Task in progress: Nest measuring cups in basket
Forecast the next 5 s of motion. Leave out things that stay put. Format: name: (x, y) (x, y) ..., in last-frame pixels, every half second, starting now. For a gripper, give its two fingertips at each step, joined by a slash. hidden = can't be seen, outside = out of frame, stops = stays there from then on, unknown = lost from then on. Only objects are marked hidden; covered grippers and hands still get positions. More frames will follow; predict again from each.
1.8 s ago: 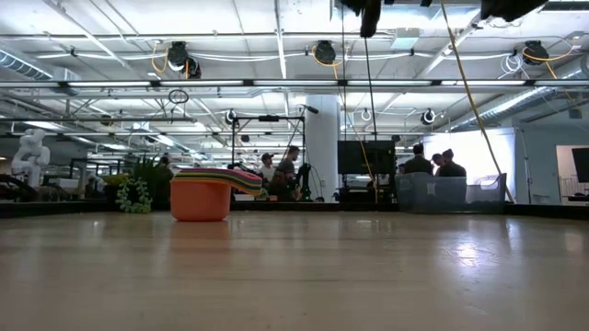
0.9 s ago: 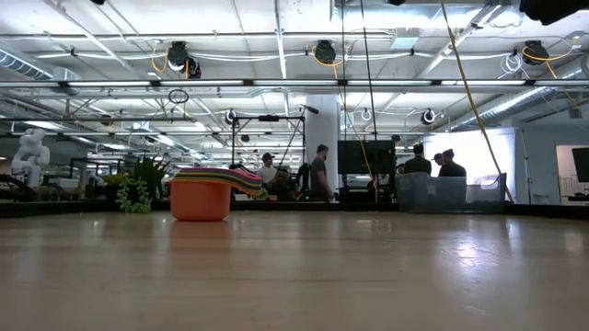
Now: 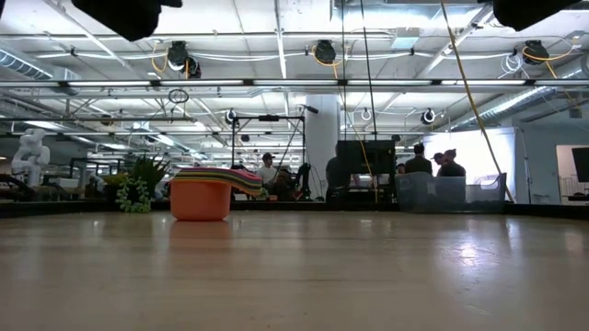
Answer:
blue measuring cup: hidden hidden hidden hidden hidden (370, 9) (389, 9) (403, 10) (392, 16) (392, 21) (399, 28)
robot's left gripper: outside outside outside outside outside outside outside/(273, 4) outside/(286, 3) outside/(302, 24) (316, 11)/(305, 37) (319, 10)/(308, 36)
robot's right gripper: outside outside outside outside outside (400, 6)/(400, 6) outside (436, 8)/(436, 8) (435, 15)/(435, 15) (441, 15)/(441, 15) (443, 18)/(443, 18)

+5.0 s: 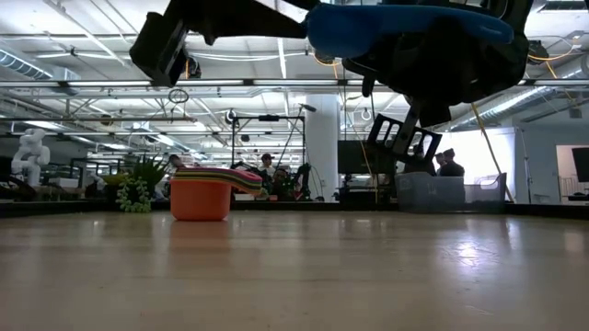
blue measuring cup: (399, 28) (403, 27) (370, 57) (322, 75) (261, 79) (227, 83) (228, 75) (233, 68) (232, 69) (241, 83) (231, 110)
robot's left gripper: (319, 10)/(308, 36) (316, 23)/(314, 27) (307, 34)/(307, 34) (269, 66)/(269, 67) (206, 68)/(206, 68) (188, 87)/(188, 87) (188, 92)/(188, 92) (193, 84)/(193, 84) (192, 85)/(192, 85) (188, 101)/(191, 112) (181, 111)/(190, 115)
robot's right gripper: (443, 18)/(443, 18) (444, 20)/(444, 21) (406, 5)/(384, 71) (363, 32)/(340, 101) (326, 61)/(315, 106) (306, 53)/(303, 66) (299, 71)/(301, 50) (267, 72)/(271, 52) (264, 60)/(265, 55) (276, 66)/(276, 66) (268, 95)/(268, 95)

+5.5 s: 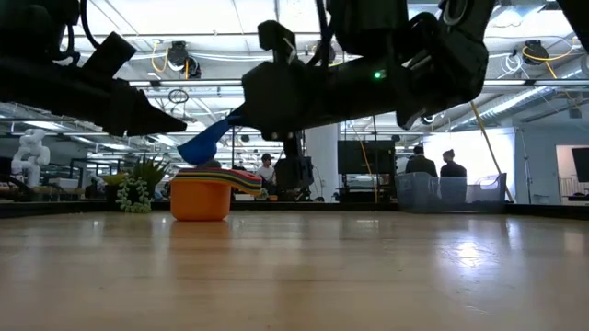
blue measuring cup: (206, 141) (209, 147) (211, 153) (211, 158) (212, 160) (214, 159) (214, 174) stops
robot's right gripper: (233, 122)/(233, 122) (234, 131)/(234, 131) (234, 141)/(233, 134) (235, 151)/(233, 131) (242, 155)/(239, 134) (254, 169)/(248, 140) (262, 142)/(258, 116) (253, 124)/(271, 121) (235, 131)/(259, 146) (228, 153)/(252, 163) (230, 162)/(252, 167)

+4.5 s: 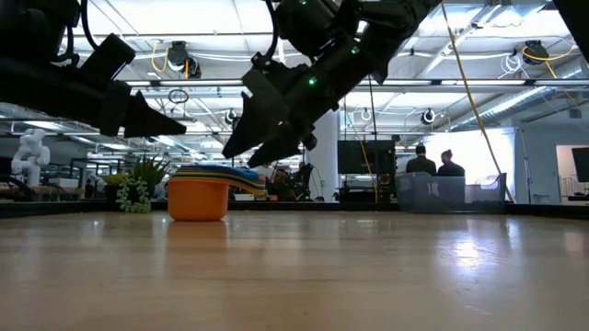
robot's right gripper: (228, 153)/(252, 163) (230, 162)/(252, 167) (233, 165)/(253, 168) (236, 167)/(255, 169) (241, 171)/(259, 171) (248, 133)/(257, 126) (243, 145)/(262, 150) (236, 167)/(254, 173) (240, 177)/(253, 180) (243, 177)/(254, 178) (246, 162)/(258, 159)

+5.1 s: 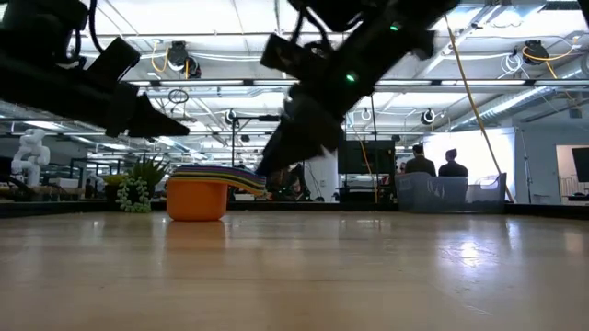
robot's left gripper: (185, 132)/(189, 132) (210, 133)/(213, 135) (196, 156)/(196, 158) (187, 168)/(187, 170) (185, 169)/(186, 171) (185, 169)/(185, 172) (182, 174)/(182, 177) stops
robot's right gripper: (259, 172)/(266, 156) (289, 165)/(286, 117) (264, 200)/(253, 152) (266, 215)/(252, 170) (267, 216)/(254, 172) (269, 234)/(255, 191) (273, 236)/(257, 193) (278, 236)/(262, 193) (278, 237)/(263, 196) (272, 226)/(262, 199) (263, 209)/(259, 192)

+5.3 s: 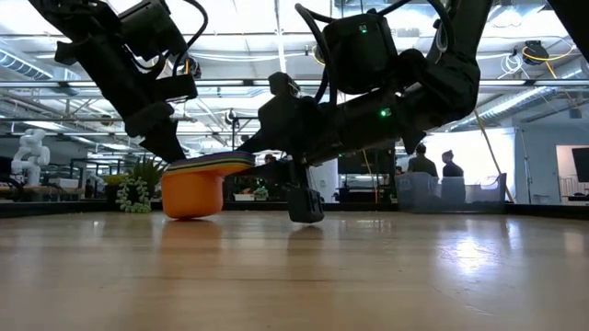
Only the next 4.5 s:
blue measuring cup: (205, 163) (204, 161) (204, 159) (197, 155) (202, 154) (209, 154) (211, 154) (213, 154) (217, 153) (215, 145)
nested multicoloured measuring cups with orange base: (201, 185) (198, 183) (196, 182) (186, 180) (193, 180) (202, 179) (204, 179) (205, 179) (209, 180) (206, 174)
robot's left gripper: (183, 174)/(183, 177) (192, 141)/(193, 141) (197, 109)/(195, 112) (194, 107)/(194, 113) (190, 104)/(188, 102) (185, 98)/(186, 96) (233, 116)/(242, 131) (245, 150)/(252, 166) (248, 159)/(250, 167) (246, 140)/(247, 145)
robot's right gripper: (261, 205)/(257, 190) (260, 201)/(257, 188) (259, 197)/(257, 184) (253, 180)/(253, 171) (255, 172)/(255, 164) (263, 164)/(263, 156) (263, 164)/(263, 156) (263, 164)/(263, 156) (264, 164)/(264, 156) (249, 156)/(253, 134)

